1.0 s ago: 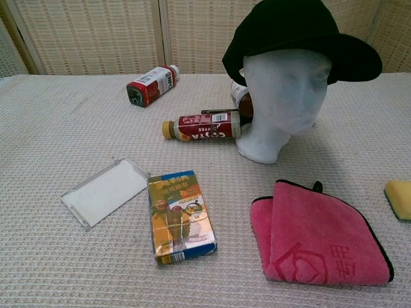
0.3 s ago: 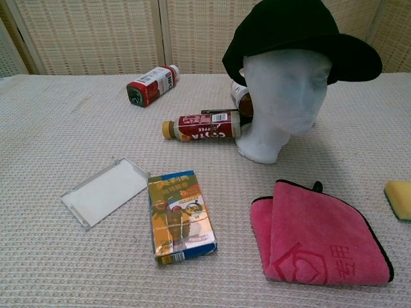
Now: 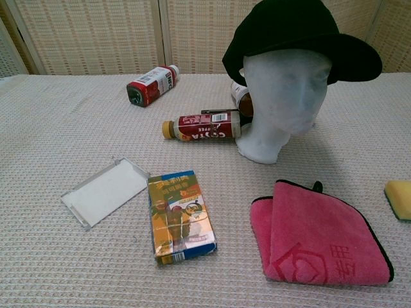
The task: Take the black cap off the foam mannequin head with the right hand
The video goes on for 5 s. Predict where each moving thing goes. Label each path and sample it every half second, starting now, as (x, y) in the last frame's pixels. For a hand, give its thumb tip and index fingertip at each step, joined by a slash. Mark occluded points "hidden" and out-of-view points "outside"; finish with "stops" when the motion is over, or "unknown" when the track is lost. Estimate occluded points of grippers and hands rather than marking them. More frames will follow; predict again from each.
black baseball cap: (297, 41) (297, 41) (296, 42) (302, 33) (306, 27) (328, 34) (372, 57) (376, 104) (374, 129) (372, 132) (372, 132)
black five-fingered robot hand: outside (375, 92)/(368, 42) (342, 61)/(334, 33) (357, 14)/(350, 6) outside outside outside (402, 103)/(395, 65) (391, 145)/(387, 101) (393, 157)/(390, 97) outside

